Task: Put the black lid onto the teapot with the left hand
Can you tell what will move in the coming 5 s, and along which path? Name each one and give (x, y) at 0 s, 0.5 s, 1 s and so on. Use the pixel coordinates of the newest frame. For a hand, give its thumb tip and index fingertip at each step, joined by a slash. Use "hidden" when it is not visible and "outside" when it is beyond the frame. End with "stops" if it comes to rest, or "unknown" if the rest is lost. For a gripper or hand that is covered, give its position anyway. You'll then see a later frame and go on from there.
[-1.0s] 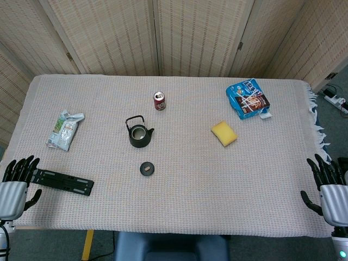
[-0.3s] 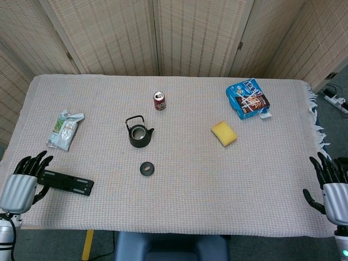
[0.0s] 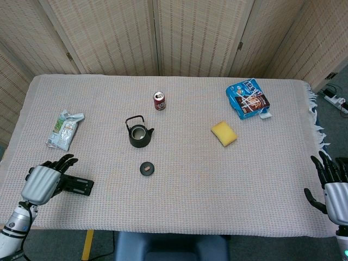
black round teapot lid: (147, 169) (147, 169) (147, 169) (147, 169) (147, 169) (144, 165) (139, 154) (138, 140) (138, 133) stops
left robot hand: (65, 183)/(77, 160) (104, 177)/(122, 157) (128, 173)/(144, 158) (144, 171)/(152, 164) (145, 170)/(152, 166) (143, 165)/(148, 161) (137, 155)/(142, 151) (135, 141)/(139, 137) (136, 134)/(139, 129) (136, 133)/(141, 130) (136, 136)/(142, 130)
right robot hand: (306, 189)/(312, 157) (306, 189)/(311, 156) (304, 189)/(310, 156) (305, 190)/(310, 158) (308, 192)/(314, 159) (309, 193)/(316, 160) (310, 193)/(317, 161) (310, 194)/(317, 161) (311, 194)/(319, 161) (313, 194)/(320, 162) (314, 195)/(322, 162)

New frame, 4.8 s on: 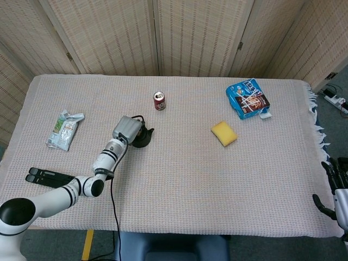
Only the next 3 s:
left robot hand: (136, 134)/(141, 130) (136, 140)/(144, 131) (134, 147)/(147, 132) (130, 155)/(145, 135) (130, 156)/(146, 136) (123, 153)/(135, 132) (110, 148)/(119, 125)

